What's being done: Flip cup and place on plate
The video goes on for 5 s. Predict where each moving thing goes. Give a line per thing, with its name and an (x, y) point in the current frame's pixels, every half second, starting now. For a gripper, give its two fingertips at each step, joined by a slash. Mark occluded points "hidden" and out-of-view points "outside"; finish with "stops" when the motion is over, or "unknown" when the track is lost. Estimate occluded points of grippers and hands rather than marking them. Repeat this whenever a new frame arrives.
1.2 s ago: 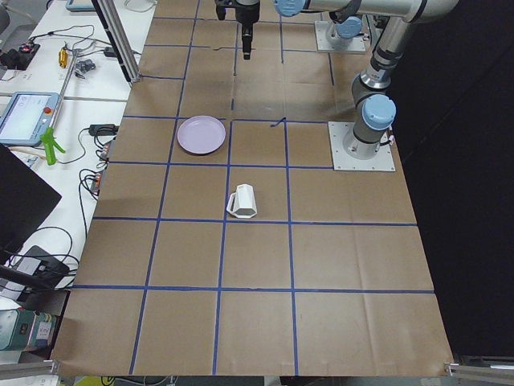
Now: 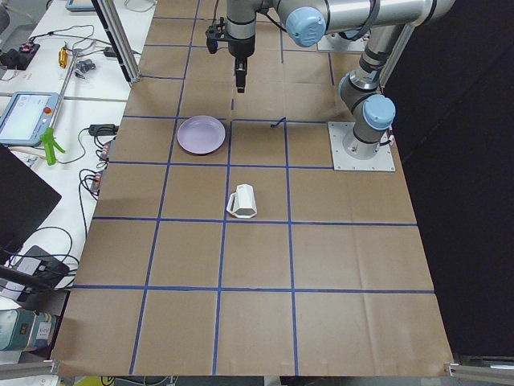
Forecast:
white faceted cup: (243, 201) (243, 201) (243, 201) (243, 201) (243, 200) (242, 194) (242, 187) (230, 154) (219, 127) (208, 121) (203, 120)
robot gripper: (241, 92)/(241, 87) (242, 136)/(242, 128) (244, 179)/(244, 169) (245, 215)/(245, 203) (243, 213)/(243, 202) (243, 205)/(243, 198) (243, 198)/(243, 193) (229, 160)/(229, 155) (217, 128)/(217, 124) (210, 116)/(210, 113) (206, 113)/(206, 109)

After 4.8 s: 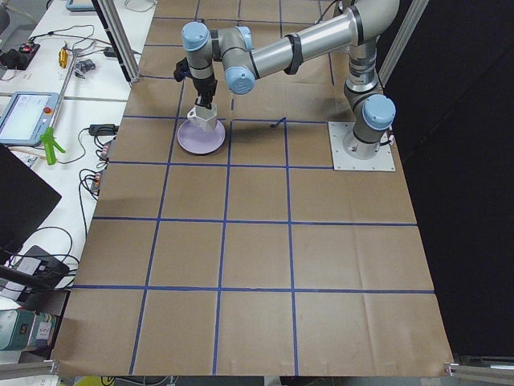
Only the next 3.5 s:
white faceted cup: (203, 117) (203, 122) (202, 127) stops
robot gripper: (206, 110)/(206, 107) (205, 115)/(205, 111) (204, 121)/(204, 115) (205, 116)/(204, 109) (206, 102)/(204, 95) (209, 87)/(205, 81) (223, 70)/(220, 63) (234, 58)/(231, 51)

